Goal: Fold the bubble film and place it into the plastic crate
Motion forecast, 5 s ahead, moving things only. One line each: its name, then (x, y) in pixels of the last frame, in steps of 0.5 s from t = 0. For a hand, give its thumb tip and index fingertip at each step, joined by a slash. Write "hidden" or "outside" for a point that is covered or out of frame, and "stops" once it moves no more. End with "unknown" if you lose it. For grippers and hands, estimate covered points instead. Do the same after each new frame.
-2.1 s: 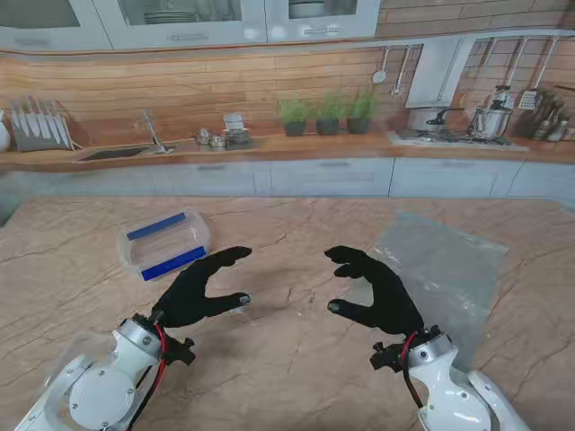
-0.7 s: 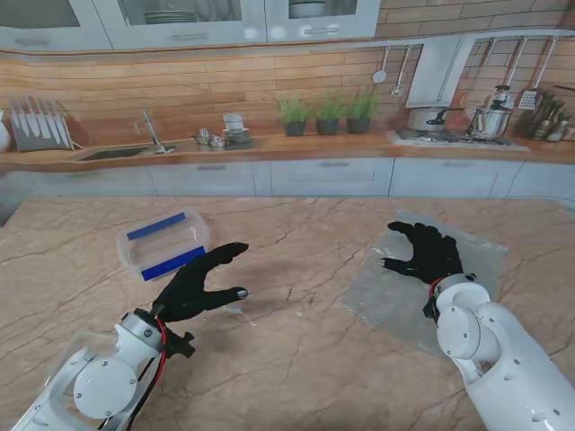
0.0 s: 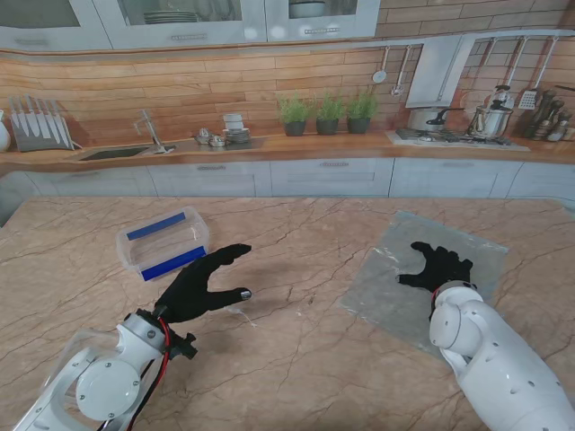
translucent blue bubble film: (425, 285) (403, 282) (353, 289) (333, 312) (327, 323) (315, 333) (309, 340) stops
left hand: (250, 295)/(251, 248) (248, 294)/(247, 248) (245, 293)/(243, 248) (242, 291)/(240, 246) (240, 289)/(238, 245) (238, 288)/(237, 244) (245, 290)/(244, 247) (255, 278)/(253, 240) (260, 252)/(257, 225) (261, 248)/(261, 229) (261, 261)/(265, 240)
right hand: (397, 278)/(412, 245) (360, 290)/(366, 260) (308, 290)/(311, 263) (289, 304)/(293, 278) (287, 312)/(291, 286) (279, 319)/(284, 291) (277, 326)/(276, 293) (282, 311)/(281, 274) (304, 284)/(301, 247) (318, 270)/(318, 236) (325, 271)/(330, 239)

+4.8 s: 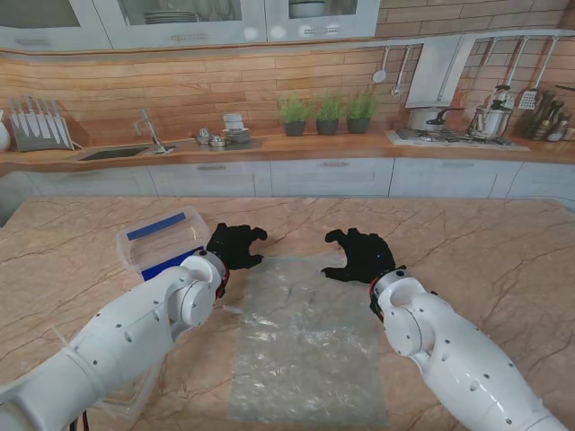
translucent blue bubble film: (308, 341) (308, 341) (308, 341) (309, 340) (309, 339) (310, 338) (312, 328) (305, 303) (303, 281) (306, 272) (308, 281)
left hand: (261, 259)/(265, 238) (261, 264)/(264, 244) (260, 270)/(264, 251) (259, 271)/(263, 254) (259, 270)/(262, 257) (259, 269)/(261, 259) (256, 262)/(258, 253) (249, 239)/(251, 231) (242, 220)/(243, 212) (244, 219)/(245, 210) (244, 234)/(247, 225)
right hand: (323, 271)/(327, 239) (331, 271)/(335, 240) (339, 270)/(342, 240) (343, 270)/(346, 244) (346, 271)/(347, 248) (349, 271)/(348, 253) (344, 258)/(344, 241) (338, 234)/(339, 217) (338, 211)/(340, 193) (340, 205)/(340, 191) (347, 230)/(344, 216)

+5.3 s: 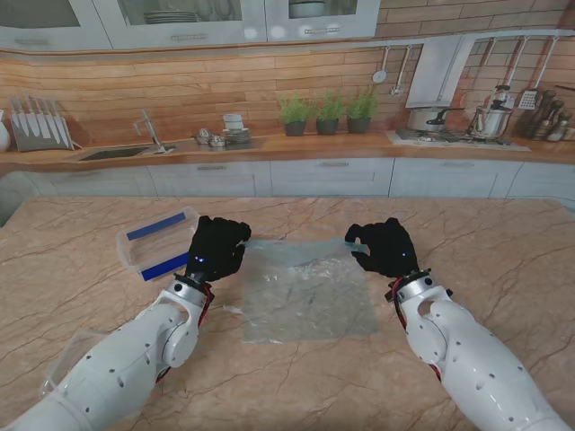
left hand: (243, 248)/(247, 238) (243, 271)/(249, 258) (244, 292)/(251, 273) (248, 305)/(253, 277) (252, 306)/(258, 273) (261, 295)/(267, 265) (279, 277)/(284, 252) (290, 282)/(293, 259) (290, 291)/(292, 270) (288, 297)/(291, 278) (289, 297)/(292, 279)
right hand: (352, 253)/(348, 239) (357, 288)/(351, 270) (360, 315)/(353, 289) (363, 318)/(356, 283) (374, 310)/(370, 272) (386, 297)/(388, 263) (379, 273)/(384, 243) (352, 264)/(356, 237) (342, 270)/(345, 245) (345, 277)/(346, 252) (347, 275)/(346, 259)

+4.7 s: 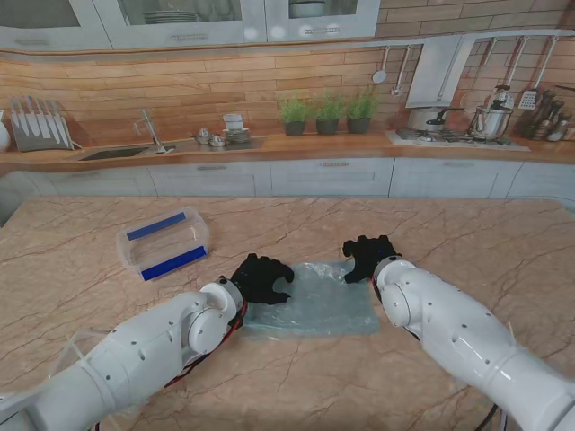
translucent blue bubble film: (310, 300) (311, 299) (312, 298) (317, 295) (320, 293) (313, 293) (302, 293) (298, 294) (297, 295) (293, 299) (293, 299)
left hand: (288, 297)/(291, 279) (290, 298)/(292, 279) (295, 298)/(296, 276) (308, 292)/(305, 271) (322, 277)/(317, 268) (318, 265)/(314, 271) (308, 251)/(312, 261) (306, 251)/(309, 261) (307, 255)/(306, 264) (312, 264)/(305, 268) (312, 279)/(303, 267)
right hand: (346, 278)/(347, 253) (345, 272)/(344, 261) (340, 267)/(339, 256) (342, 258)/(341, 245) (339, 254)/(337, 242) (322, 257)/(320, 241) (309, 252)/(305, 241) (307, 261)/(299, 239) (305, 256)/(301, 220) (304, 246)/(298, 218) (302, 245)/(296, 221)

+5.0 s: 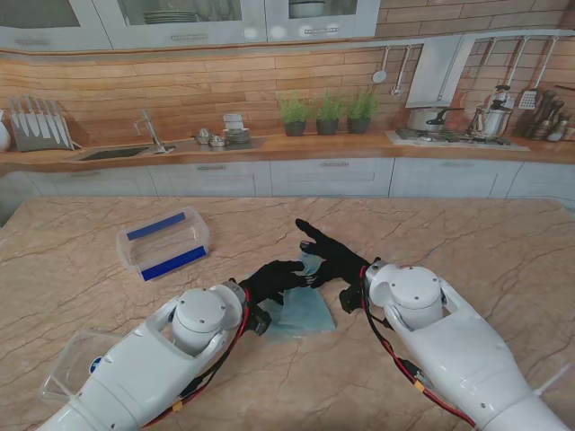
translucent blue bubble film: (293, 299) (293, 299) (290, 297) (287, 293) (284, 289) (282, 289) (281, 288) (281, 287) (286, 283) (295, 275) (304, 271)
left hand: (312, 279)/(303, 267) (296, 283)/(282, 263) (284, 284)/(269, 265) (278, 281)/(259, 263) (273, 277)/(253, 260) (272, 277)/(252, 261) (274, 280)/(252, 264) (276, 283)/(253, 265) (282, 279)/(260, 258) (276, 254)/(261, 233) (274, 242)/(261, 216)
right hand: (302, 245)/(296, 221) (306, 244)/(301, 219) (317, 245)/(318, 234) (316, 255)/(321, 259) (308, 274)/(317, 280) (288, 268)/(304, 273) (282, 274)/(298, 272) (282, 276)/(297, 271) (286, 274)/(302, 261) (302, 268)/(316, 248) (312, 265)/(321, 238)

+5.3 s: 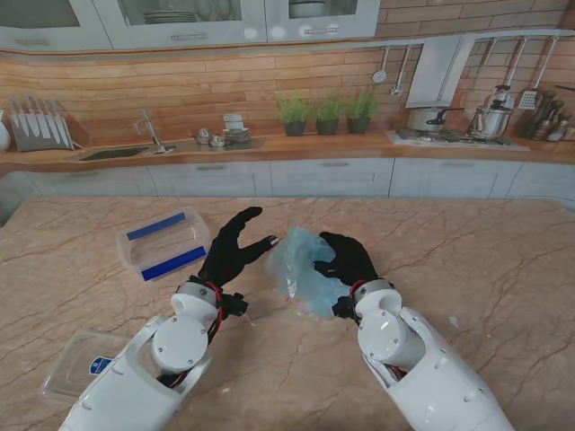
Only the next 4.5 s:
translucent blue bubble film: (308, 270) (308, 275) (306, 278) (308, 279) (311, 275) (314, 270) (327, 262) (338, 263) (341, 266) (341, 270)
left hand: (276, 240)/(261, 209) (288, 258)/(279, 220) (290, 269)/(288, 233) (293, 263)/(289, 240) (289, 256)/(286, 232) (283, 249)/(280, 220) (236, 248)/(233, 213) (197, 255)/(194, 221) (185, 266)/(183, 237) (175, 270)/(180, 244)
right hand: (315, 265)/(321, 234) (310, 267)/(310, 239) (306, 267)/(303, 242) (305, 271)/(304, 244) (311, 268)/(314, 241) (320, 262)/(326, 237) (336, 258)/(342, 234) (348, 259)/(355, 237) (351, 263)/(358, 241) (349, 266)/(356, 244)

